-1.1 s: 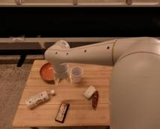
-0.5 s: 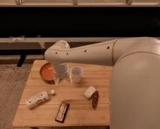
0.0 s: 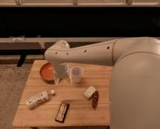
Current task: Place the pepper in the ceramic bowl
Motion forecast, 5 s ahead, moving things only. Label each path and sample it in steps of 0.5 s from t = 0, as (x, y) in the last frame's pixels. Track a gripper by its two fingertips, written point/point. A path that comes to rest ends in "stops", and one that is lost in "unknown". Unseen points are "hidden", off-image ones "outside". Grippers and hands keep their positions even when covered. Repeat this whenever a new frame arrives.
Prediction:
robot's right gripper: (56, 85)/(72, 83) (56, 85)/(72, 83) (56, 85)/(72, 83) (56, 85)/(72, 83) (70, 85)/(85, 86) (82, 88)/(96, 91) (89, 91)/(103, 95) (90, 95)/(104, 98) (89, 98)/(103, 101) (90, 100)/(104, 103) (89, 101)/(103, 104)

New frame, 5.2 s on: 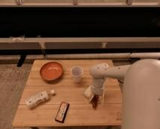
dark red pepper: (95, 100) (96, 99) (97, 99) (90, 91) (77, 84) (67, 79) (62, 76) (58, 73) (54, 70) (52, 67) (50, 73)
robot's right gripper: (89, 101)/(103, 103) (94, 100)/(100, 101) (97, 98)/(98, 98) (89, 91)/(90, 91) (75, 83)/(76, 83) (66, 79)/(67, 79) (61, 77)/(62, 77) (59, 72)/(60, 72) (48, 70)/(57, 68) (43, 68)/(58, 65) (43, 65)/(58, 61)

